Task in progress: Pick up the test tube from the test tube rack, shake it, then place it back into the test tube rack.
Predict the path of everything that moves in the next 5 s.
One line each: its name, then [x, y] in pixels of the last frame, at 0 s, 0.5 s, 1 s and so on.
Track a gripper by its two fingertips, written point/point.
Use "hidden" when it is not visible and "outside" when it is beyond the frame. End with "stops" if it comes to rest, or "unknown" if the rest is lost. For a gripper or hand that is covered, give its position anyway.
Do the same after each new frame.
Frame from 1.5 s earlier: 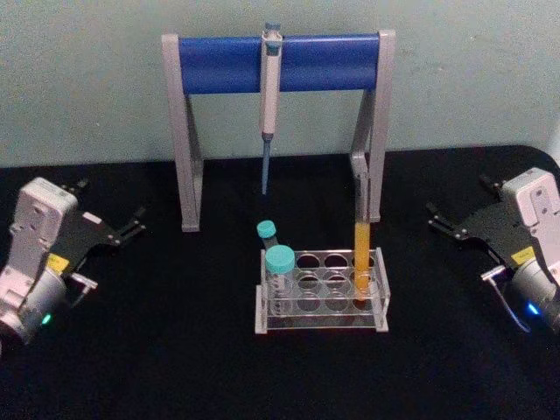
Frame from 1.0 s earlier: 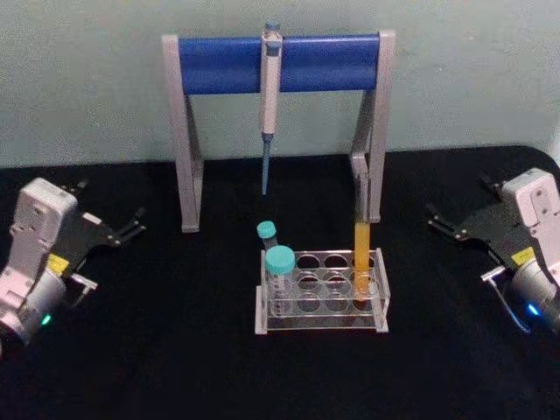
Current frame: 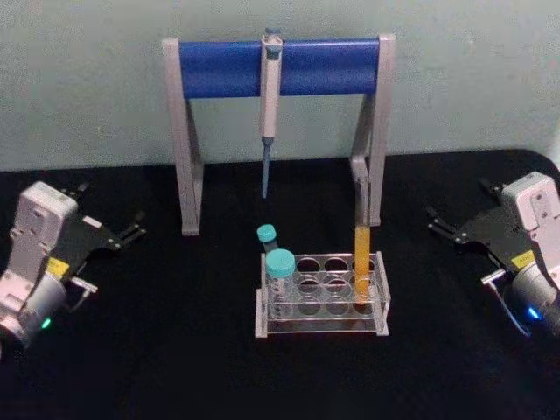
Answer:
robot's right gripper: [435, 213]/[485, 186] [435, 214]/[485, 186] [435, 213]/[485, 186] [435, 214]/[485, 186] [431, 220]/[480, 192] [412, 241]/[458, 212] [375, 255]/[416, 226] [343, 243]/[382, 216] [335, 238]/[374, 214] [335, 238]/[374, 214] [337, 235]/[370, 216]

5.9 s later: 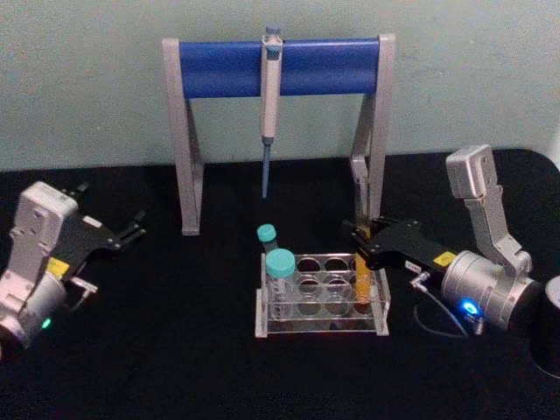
glass test tube with orange liquid: [362, 240] [363, 235] [365, 221] [370, 201] [362, 187] [356, 176] [359, 173] [376, 183] [339, 195] [348, 177] [367, 173]
robot's right gripper: [350, 229]/[360, 223] [350, 227]/[360, 221] [353, 214]/[363, 207] [360, 189]/[370, 182] [350, 172]/[361, 164] [338, 173]/[349, 164] [344, 161]/[355, 153] [370, 180]/[380, 172] [322, 196]/[332, 187] [334, 161]/[344, 154] [350, 161]/[361, 154]

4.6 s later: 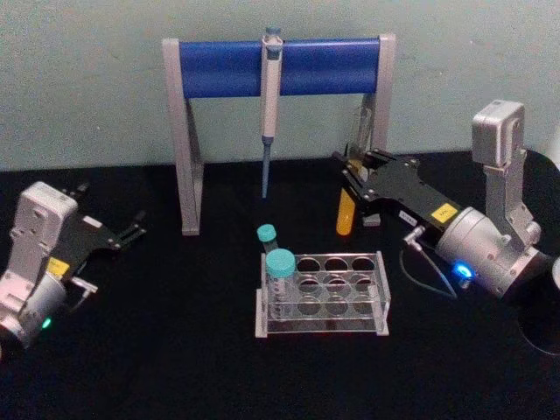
glass test tube with orange liquid: [353, 171] [370, 173] [353, 195] [330, 195] [344, 170] [358, 173] [357, 187] [356, 201] [342, 183] [341, 173] [352, 172]
robot's right gripper: [340, 160]/[351, 153] [356, 162]/[367, 155] [365, 190]/[375, 182] [317, 191]/[326, 182] [334, 161]/[345, 154] [345, 160]/[355, 153] [364, 164]/[375, 157] [354, 193]/[364, 185] [314, 180]/[324, 172] [343, 158]/[354, 152] [351, 159]/[361, 153]

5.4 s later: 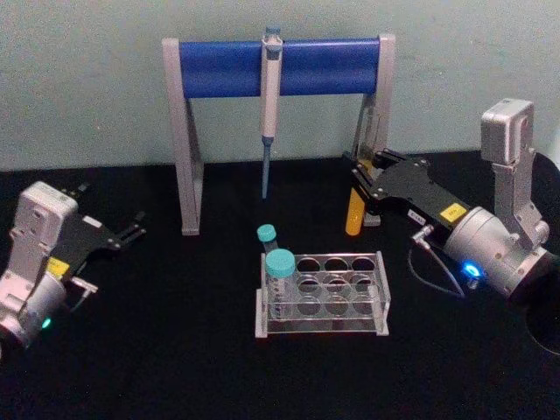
glass test tube with orange liquid: [361, 171] [362, 172] [367, 181] [371, 194] [373, 204] [373, 206] [372, 208] [369, 220] [367, 228] [365, 240] [363, 241]
robot's right gripper: [350, 160]/[361, 153] [350, 161]/[361, 154] [354, 173]/[365, 165] [361, 192]/[372, 185] [361, 198]/[372, 191] [362, 198]/[373, 191] [359, 201]/[370, 195] [357, 211]/[367, 205] [356, 219]/[367, 212] [353, 230]/[363, 224] [354, 235]/[364, 229]

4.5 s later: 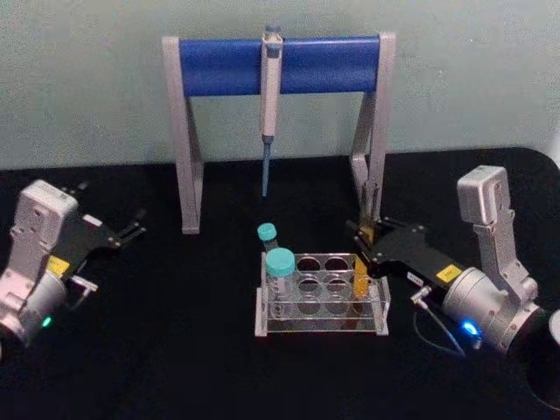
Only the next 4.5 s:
robot's right gripper: [353, 230]/[363, 224] [354, 235]/[364, 229] [354, 235]/[364, 229] [343, 240]/[372, 222] [337, 245]/[379, 219] [358, 263]/[400, 235] [405, 255]/[454, 234] [412, 270]/[462, 251] [403, 279]/[451, 260] [403, 279]/[451, 260]

